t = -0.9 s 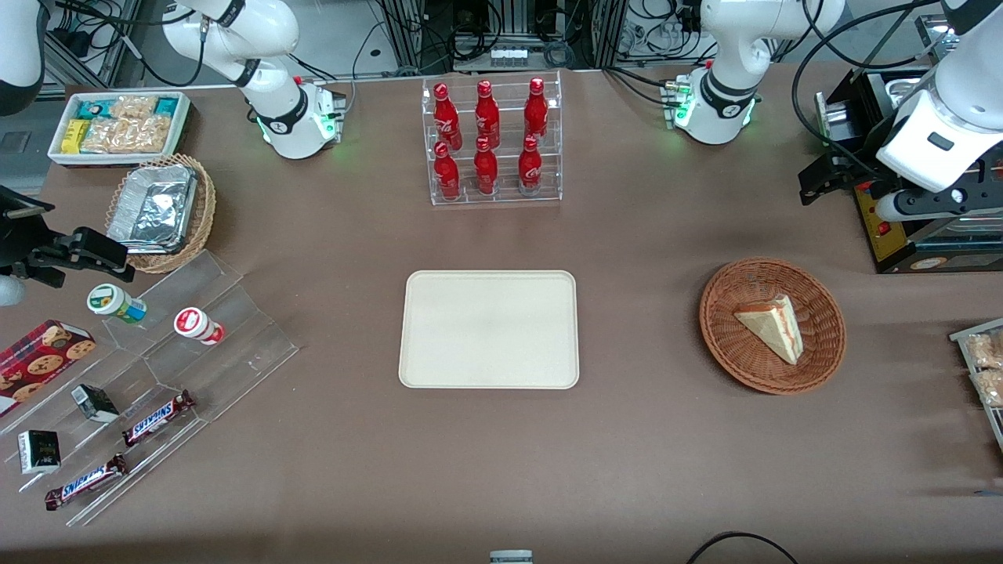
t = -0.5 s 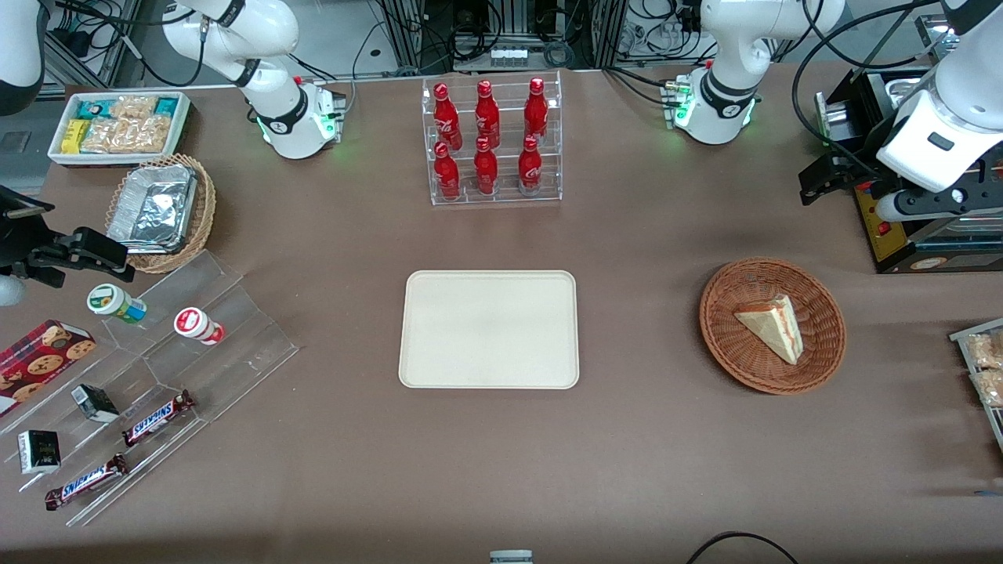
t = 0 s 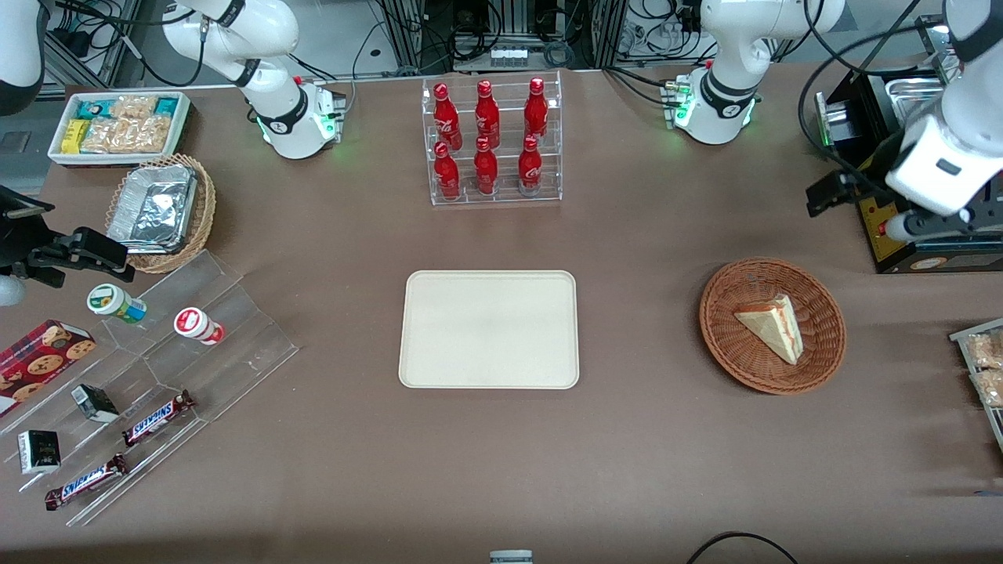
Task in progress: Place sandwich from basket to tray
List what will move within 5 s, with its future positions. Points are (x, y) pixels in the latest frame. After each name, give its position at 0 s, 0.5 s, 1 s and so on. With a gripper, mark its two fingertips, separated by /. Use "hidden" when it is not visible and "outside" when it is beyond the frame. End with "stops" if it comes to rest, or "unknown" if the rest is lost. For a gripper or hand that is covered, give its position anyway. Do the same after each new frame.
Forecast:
triangular sandwich: (773, 327) (773, 327) (773, 327) (773, 327) (773, 327) (773, 327) (738, 335) (653, 340) (611, 340) (570, 340) (536, 340)
gripper: (814, 211)/(875, 201) (830, 280)/(877, 253) (798, 327)/(826, 290) (774, 326)/(800, 293) (763, 328)/(787, 299) (768, 325)/(779, 312) (733, 322)/(748, 314) (646, 320)/(662, 317) (558, 323)/(572, 322) (539, 336)/(553, 334) (531, 330)/(547, 329)

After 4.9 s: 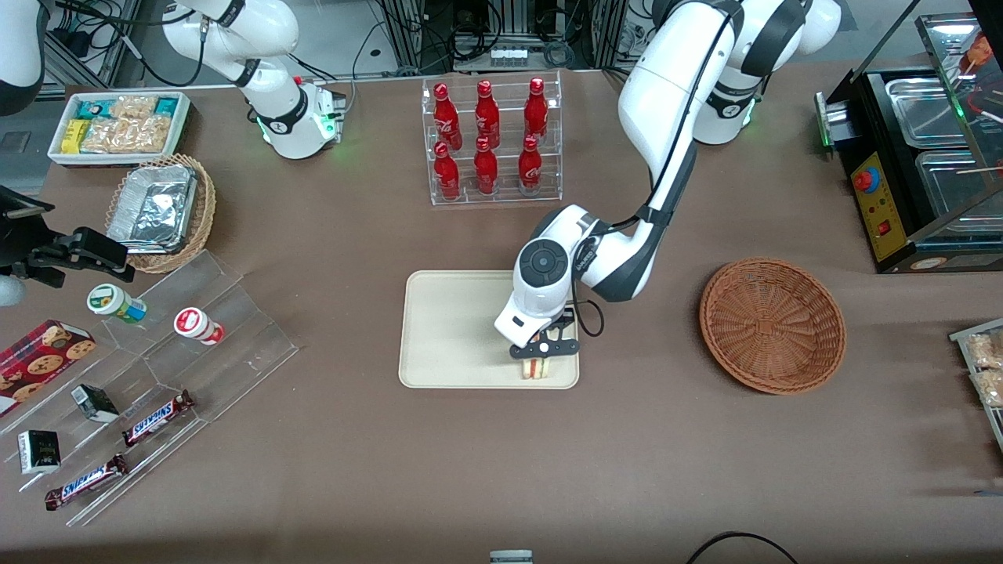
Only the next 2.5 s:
gripper: (531, 332)/(547, 331) (528, 328)/(554, 326) (540, 330)/(586, 322) (677, 306)/(732, 296) (771, 256)/(831, 249) (831, 220)/(896, 217)

